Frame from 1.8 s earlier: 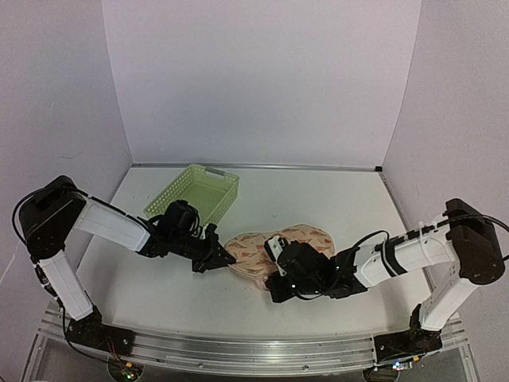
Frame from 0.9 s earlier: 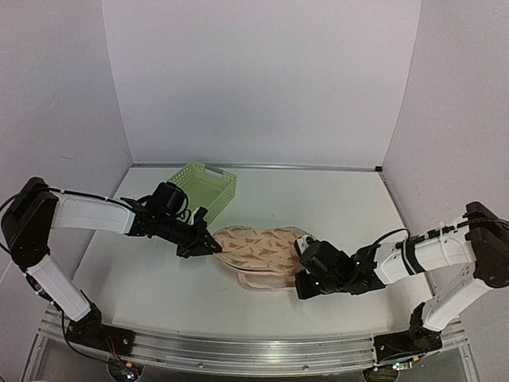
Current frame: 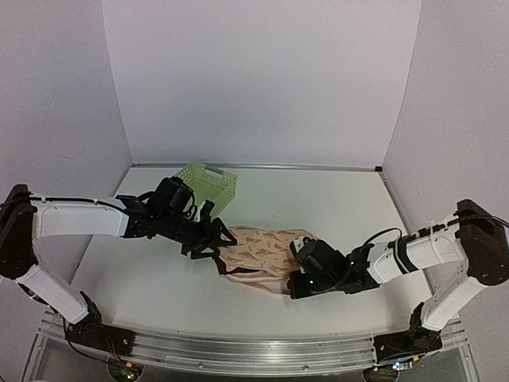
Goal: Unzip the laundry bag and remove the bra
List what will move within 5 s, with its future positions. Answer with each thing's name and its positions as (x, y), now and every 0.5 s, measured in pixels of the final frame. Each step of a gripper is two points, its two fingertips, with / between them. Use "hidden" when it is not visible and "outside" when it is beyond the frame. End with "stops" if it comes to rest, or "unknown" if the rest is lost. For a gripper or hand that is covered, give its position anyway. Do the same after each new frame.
peach patterned laundry bag: (267, 258) (250, 252) (248, 251) (247, 251) (247, 251) (252, 249) (258, 249) (267, 249) (277, 249) (280, 242) (270, 234)
dark red bra: (262, 259) hidden hidden hidden hidden hidden hidden hidden (282, 252) (280, 248) (272, 238)
robot's left gripper: (220, 252)/(235, 242) (225, 261)/(243, 249) (234, 277)/(255, 261) (242, 269)/(258, 253) (249, 264)/(252, 260) (246, 261)/(246, 261) (245, 261)/(246, 261) (247, 263)/(247, 263) (260, 250)/(260, 250) (267, 232)/(267, 232) (236, 222)/(247, 218)
robot's right gripper: (289, 285)/(289, 285) (262, 282)/(262, 282) (257, 280)/(257, 280) (257, 280)/(258, 280) (259, 281)/(259, 281) (269, 283)/(269, 283) (291, 286)/(291, 286) (310, 279)/(310, 279) (319, 285)/(319, 285) (301, 293)/(301, 293) (265, 282)/(265, 282)

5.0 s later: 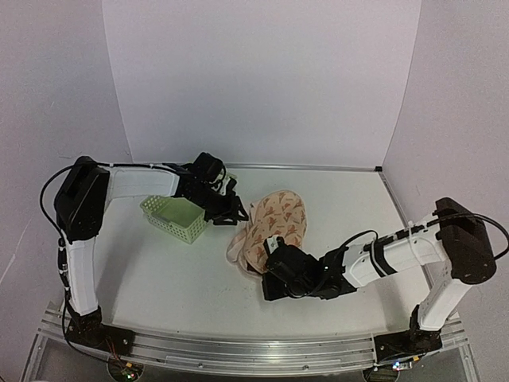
robot's left gripper: (238, 223)/(248, 219) (218, 233)/(237, 223) (230, 255)/(247, 240) (238, 266)/(254, 251) (250, 256)/(253, 253) (252, 255)/(253, 254) (254, 249)/(255, 248) (249, 235)/(250, 234) (245, 239)/(246, 238) (241, 244)/(242, 243) (247, 255)/(251, 252)
robot's right gripper: (265, 282)/(265, 282) (261, 273)/(261, 273) (259, 275)/(259, 275) (260, 276)/(260, 276) (262, 279)/(262, 279) (272, 282)/(272, 282) (288, 283)/(288, 283) (295, 277)/(295, 277) (298, 272)/(298, 272) (296, 280)/(308, 276) (290, 266)/(311, 261)

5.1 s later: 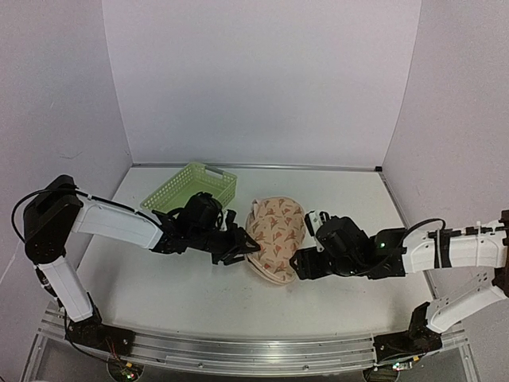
robot's left gripper: (250, 256)/(259, 249) (262, 260)/(279, 248) (236, 251)/(259, 240) (188, 204)/(218, 197) (157, 193)/(188, 186) (151, 194)/(181, 188) (150, 196)/(181, 189) (153, 199)/(185, 193) (154, 199)/(185, 193) (155, 199)/(187, 195) (157, 201)/(189, 197)
robot's right gripper: (291, 262)/(313, 257) (286, 245)/(308, 242) (284, 245)/(303, 241) (248, 256)/(268, 248) (242, 267)/(261, 255) (247, 272)/(261, 261) (256, 265)/(257, 264) (260, 252)/(261, 252) (271, 250)/(272, 250) (269, 248)/(270, 247) (289, 244)/(290, 244)

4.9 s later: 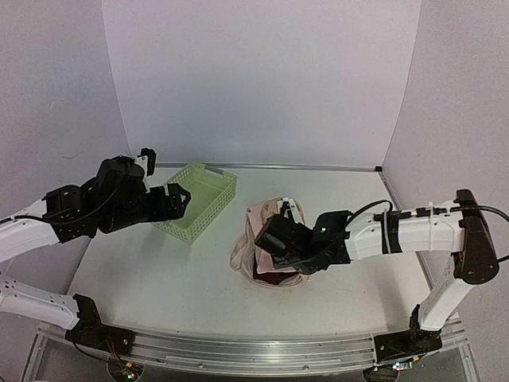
peach patterned laundry bag: (274, 243) (280, 243) (293, 243) (300, 245) (299, 248) (299, 249) (299, 249) (298, 249) (295, 249) stops
pink bra: (276, 238) (276, 238) (276, 238) (276, 238) (276, 238) (276, 238) (276, 238) (275, 238) (270, 238) (269, 236) (276, 213)
robot's left gripper: (156, 201)/(188, 196) (160, 201)/(192, 197) (165, 202)/(198, 198) (169, 199)/(202, 196) (170, 196)/(203, 194) (170, 194)/(204, 192) (170, 195)/(204, 192) (170, 194)/(204, 192) (170, 195)/(204, 193) (170, 195)/(204, 193) (165, 191)/(198, 187)
robot's right gripper: (287, 244)/(287, 244) (321, 244)/(322, 245) (346, 254)/(351, 257) (353, 247)/(369, 256) (353, 201)/(378, 210) (300, 212)/(323, 215) (285, 221)/(302, 227) (277, 224)/(290, 230) (275, 228)/(281, 231) (277, 227)/(277, 227) (276, 195)/(276, 195)

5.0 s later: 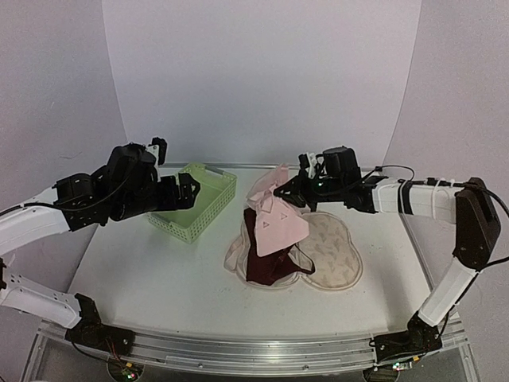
pink bra: (276, 212) (268, 167) (223, 157) (190, 169) (183, 190) (189, 204) (190, 204) stops
robot's left gripper: (165, 190)/(198, 187) (152, 188)/(187, 187) (125, 180)/(161, 176) (109, 185)/(143, 178) (108, 186)/(141, 179) (108, 186)/(141, 179) (110, 187)/(144, 181) (110, 186)/(143, 179) (110, 185)/(144, 179) (118, 183)/(154, 178) (134, 169)/(170, 168)
robot's right gripper: (276, 193)/(276, 193) (270, 144)/(270, 144) (229, 133)/(229, 133) (197, 149)/(197, 149) (195, 171)/(195, 172) (198, 187)/(198, 188) (195, 184)/(197, 194) (197, 158)/(202, 169) (206, 182)/(215, 191) (244, 162)/(257, 170) (282, 208)/(297, 211)

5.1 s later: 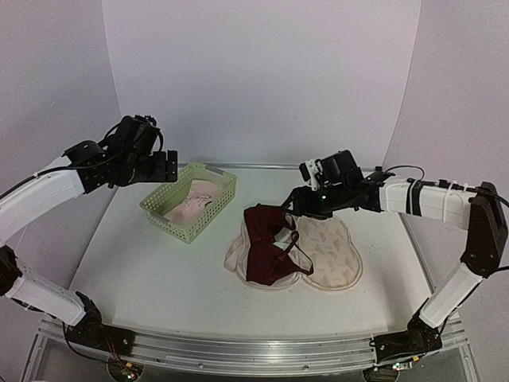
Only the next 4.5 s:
green plastic basket: (189, 201) (189, 201) (189, 201) (190, 201) (192, 201) (191, 200) (195, 205) (197, 206) (200, 209) (205, 215)
pink bra: (193, 203) (193, 203) (193, 203) (194, 203) (198, 202) (200, 200) (203, 205) (206, 206) (210, 210) (215, 215)
dark red bra: (272, 244) (272, 244) (272, 244) (272, 244) (272, 244) (272, 244) (272, 244) (269, 243) (269, 242) (276, 235)
robot's left gripper: (138, 166)/(174, 165) (144, 176)/(172, 176) (152, 176)/(176, 177) (162, 187)/(176, 187) (164, 194)/(169, 194) (163, 202)/(164, 202) (167, 209)/(168, 209) (170, 210)/(171, 211) (173, 214)/(174, 214) (179, 218)/(180, 219)
robot's right gripper: (282, 208)/(298, 211) (288, 210)/(303, 211) (290, 215)/(303, 215) (284, 225)/(296, 226) (276, 225)/(286, 227) (267, 235)/(280, 237) (263, 239)/(277, 243) (260, 241)/(266, 243) (264, 242)/(264, 242) (269, 219)/(269, 219)

